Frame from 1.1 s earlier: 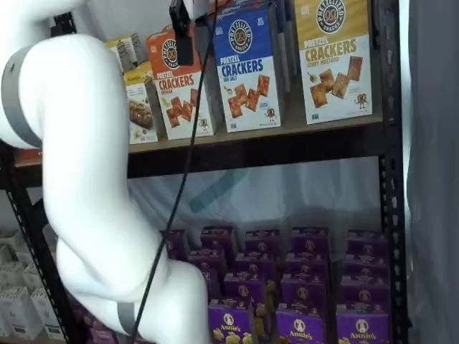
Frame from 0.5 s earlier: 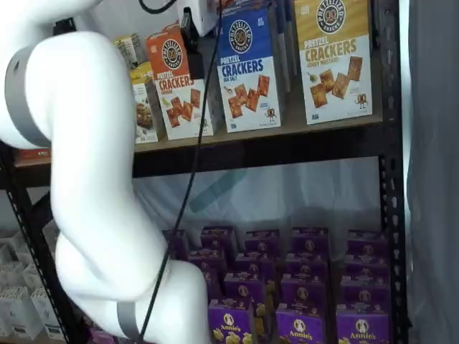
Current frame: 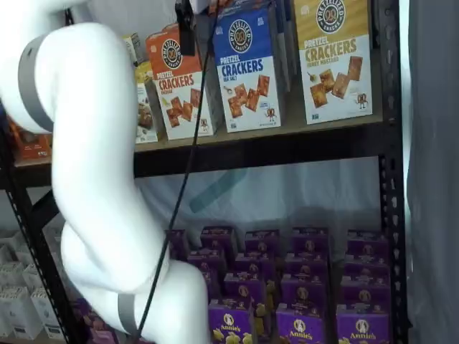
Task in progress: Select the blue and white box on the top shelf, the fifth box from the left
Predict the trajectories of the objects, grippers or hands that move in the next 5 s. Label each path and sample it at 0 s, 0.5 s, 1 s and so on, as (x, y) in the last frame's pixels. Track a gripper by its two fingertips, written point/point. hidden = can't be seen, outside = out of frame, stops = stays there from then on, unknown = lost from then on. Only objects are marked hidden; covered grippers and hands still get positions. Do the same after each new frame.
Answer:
blue and white pretzel crackers box: (248, 69) (248, 69) (248, 69) (248, 69) (248, 69) (248, 69) (247, 70) (247, 71) (247, 71) (246, 71) (239, 73)
black two-finger gripper: (187, 54)/(192, 52) (188, 34)/(193, 32) (199, 32)/(204, 30) (214, 35)/(218, 32) (226, 38)/(230, 35) (229, 45)/(233, 41) (229, 49)/(232, 44) (230, 49)/(233, 45) (231, 47)/(234, 44) (231, 46)/(235, 43) (224, 45)/(228, 42)

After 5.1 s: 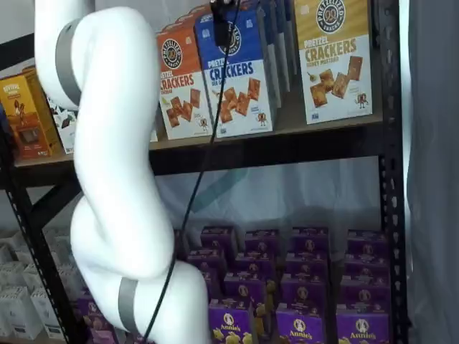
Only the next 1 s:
blue and white pretzel crackers box: (237, 73) (224, 87) (222, 103)
black two-finger gripper: (222, 45)/(227, 42) (209, 58)/(214, 54) (205, 75)/(210, 71)

